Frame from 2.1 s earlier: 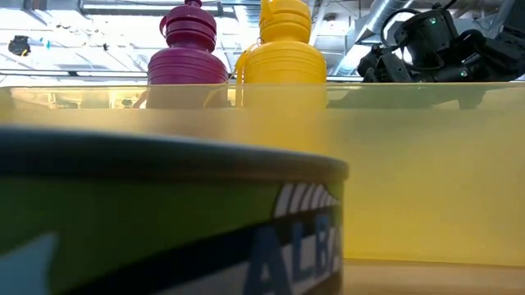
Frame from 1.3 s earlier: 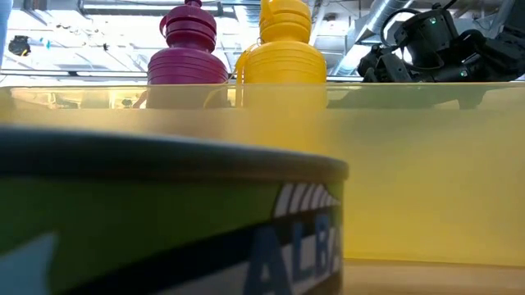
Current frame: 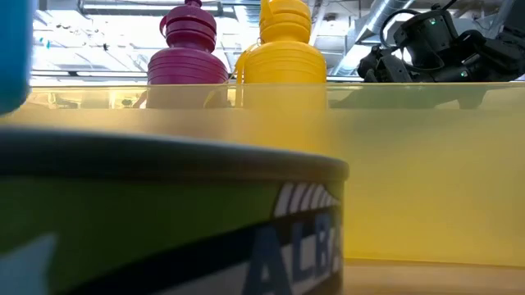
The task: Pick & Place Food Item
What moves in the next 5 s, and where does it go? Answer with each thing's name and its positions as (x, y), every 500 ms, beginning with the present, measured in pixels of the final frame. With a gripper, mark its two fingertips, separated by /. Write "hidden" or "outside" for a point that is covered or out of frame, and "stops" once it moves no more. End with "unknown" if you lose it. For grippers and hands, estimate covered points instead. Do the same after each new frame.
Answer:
blue water bottle with strap: (4, 37) (97, 22) (139, 29) (145, 50) (150, 70) (144, 87) (141, 93) stops
robot's left gripper: outside outside outside outside outside (185, 3)/outside (184, 13)/outside outside outside outside (179, 29)/(167, 11)
robot's right gripper: (324, 114)/(323, 130) (324, 114)/(323, 130) (325, 116)/(324, 132) (325, 116)/(324, 132) (325, 117)/(324, 133) (325, 117)/(324, 133) (325, 117)/(324, 133) (326, 117)/(324, 133) (325, 115)/(323, 130) (324, 110)/(322, 126) (314, 97)/(312, 114)

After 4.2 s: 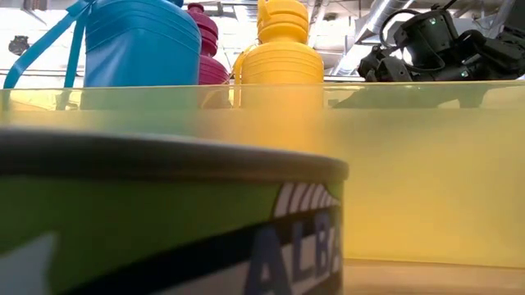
robot's left gripper: outside outside (178, 56)/(169, 43) (172, 92)/(166, 85) (173, 87)/(167, 77) (175, 79)/(169, 69) (176, 76)/(170, 65) stops
robot's right gripper: (325, 114)/(323, 129) (322, 102)/(320, 119) (306, 109)/(308, 122) (335, 112)/(334, 120) outside/(399, 50) outside outside outside outside outside outside

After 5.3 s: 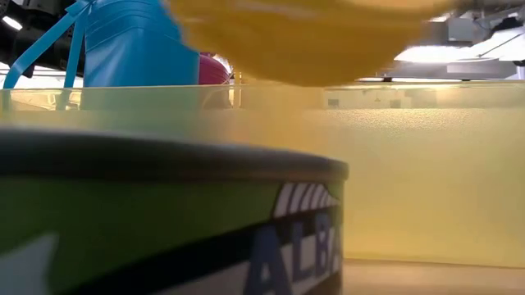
golden bread pastry: (304, 20) hidden hidden hidden hidden (248, 52) hidden hidden hidden hidden hidden
robot's left gripper: (177, 74)/(171, 62) (177, 74)/(171, 63) (177, 74)/(171, 63) (173, 78)/(167, 68) (171, 79)/(165, 68) (172, 76)/(167, 65) (169, 92)/(172, 85) (165, 103)/(170, 98) stops
robot's right gripper: outside outside outside outside outside (271, 28)/(271, 28) (232, 73)/(232, 73) (214, 81)/(214, 81) (203, 102)/(203, 102) (204, 108)/(204, 108) (202, 107)/(203, 108)

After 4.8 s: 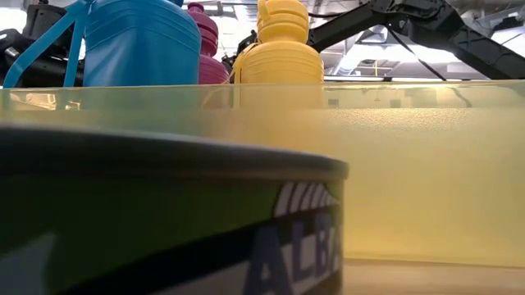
robot's left gripper: (166, 103)/(170, 97) (166, 102)/(171, 97) (168, 101)/(171, 94) (169, 100)/(170, 92) (168, 104)/(168, 96) (169, 108)/(168, 99) (189, 109)/(190, 104) (196, 131)/(194, 129) (200, 147)/(199, 151) (202, 151)/(202, 156) (207, 148)/(207, 150)
robot's right gripper: (204, 108)/(204, 108) (197, 103)/(201, 109) (176, 65)/(179, 77) outside outside (233, 12)/(238, 26) (278, 42)/(283, 52) (279, 46)/(284, 56) stops

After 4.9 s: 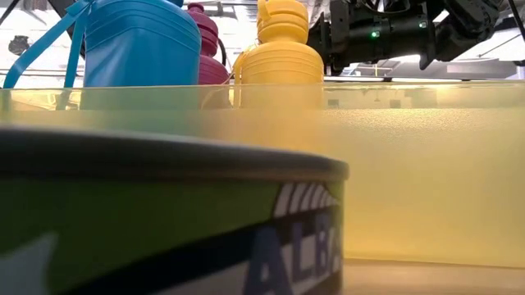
robot's left gripper: (207, 148)/(207, 150) (209, 147)/(209, 147) (199, 130)/(199, 130) (200, 149)/(198, 152) (201, 152)/(198, 155) (200, 152)/(197, 156) (203, 149)/(202, 152) (206, 146)/(206, 146) (202, 128)/(202, 128) (201, 146)/(195, 150) (214, 154)/(211, 159)

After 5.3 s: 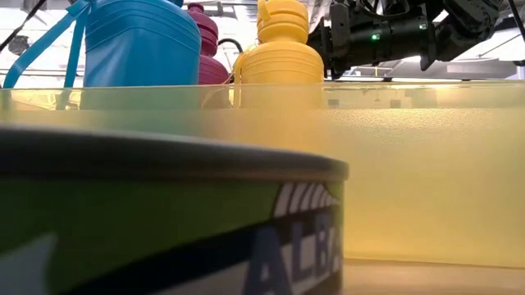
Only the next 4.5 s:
robot's left gripper: (214, 161)/(211, 168) (213, 157)/(213, 160) (219, 110)/(220, 111) (212, 135)/(212, 137) (217, 130)/(218, 134) (226, 147)/(226, 143) (225, 171)/(223, 169) (234, 142)/(233, 141) (228, 110)/(232, 106) (189, 130)/(198, 127)
robot's right gripper: (279, 53)/(284, 63) (279, 53)/(284, 63) (279, 53)/(284, 63) (280, 60)/(285, 70) (280, 70)/(286, 79) (284, 85)/(289, 93) (288, 98)/(292, 104) stops

